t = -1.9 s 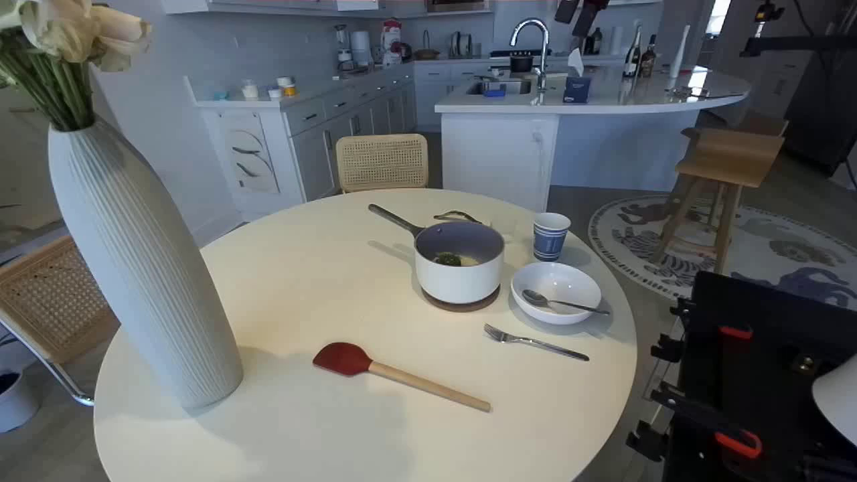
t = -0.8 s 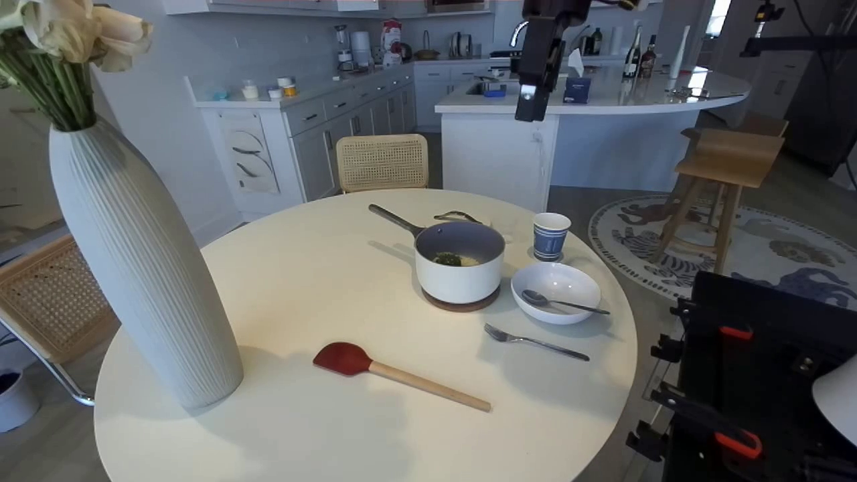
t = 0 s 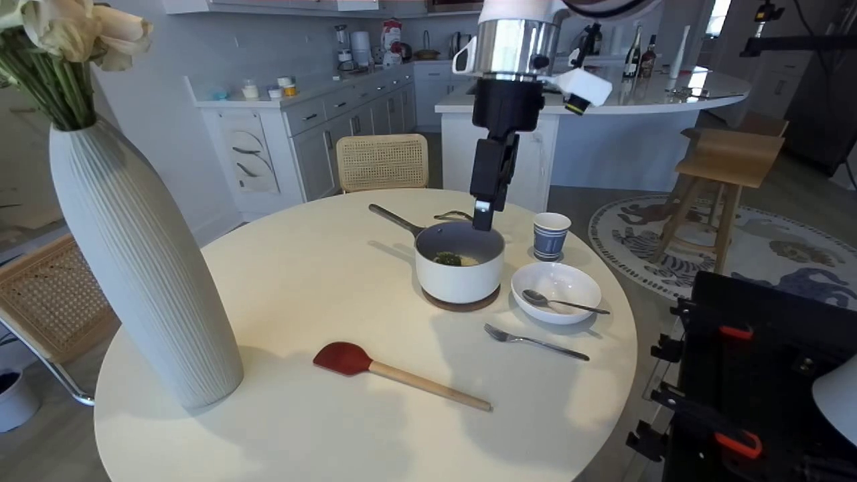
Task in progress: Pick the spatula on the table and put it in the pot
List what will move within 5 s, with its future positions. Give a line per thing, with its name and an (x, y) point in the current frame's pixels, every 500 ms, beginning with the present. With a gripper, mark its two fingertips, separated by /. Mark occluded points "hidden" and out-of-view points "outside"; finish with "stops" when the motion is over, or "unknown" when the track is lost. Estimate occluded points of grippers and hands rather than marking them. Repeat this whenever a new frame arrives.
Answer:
red spatula with wooden handle: (399, 376) (399, 376) (399, 376) (399, 376) (399, 376) (399, 376) (399, 376) (399, 376) (399, 375) (399, 373) (401, 355)
gripper: (494, 209)/(482, 227) (500, 256)/(487, 288) (517, 295)/(508, 334) (511, 329)/(506, 375) (502, 350)/(497, 397) (491, 362)/(485, 408) (480, 372)/(473, 418) (473, 377)/(464, 424) (467, 380)/(459, 416) (463, 386)/(461, 397) (463, 385)/(460, 396)

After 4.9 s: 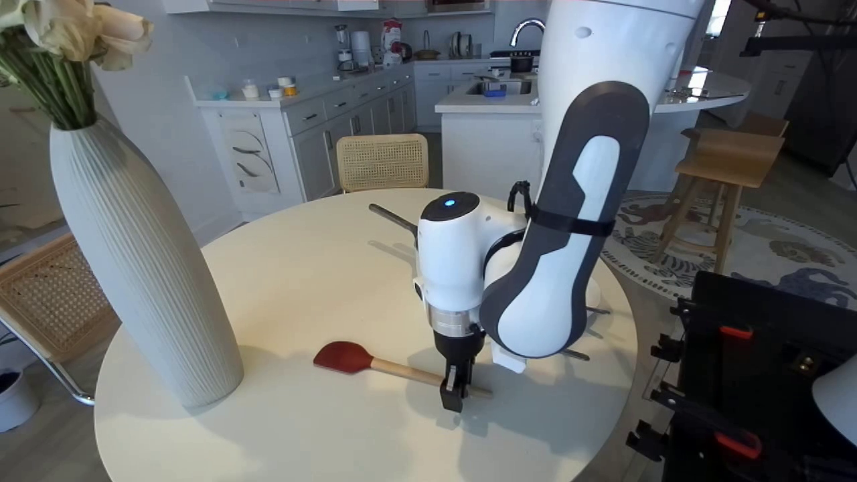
red spatula with wooden handle: (400, 371) (403, 312) (405, 253) (445, 207) (499, 183) (517, 195) (535, 207) (537, 220) (520, 236) (509, 242) (503, 242)
gripper: (463, 386)/(461, 397) (448, 355)/(444, 365) (452, 268)/(448, 276) (515, 201)/(513, 208) (573, 158)/(572, 163) (599, 154)/(598, 159) (607, 180)/(606, 184) (600, 200)/(599, 205) (572, 226)/(570, 231) (550, 241)/(548, 246) (545, 235)/(540, 246)

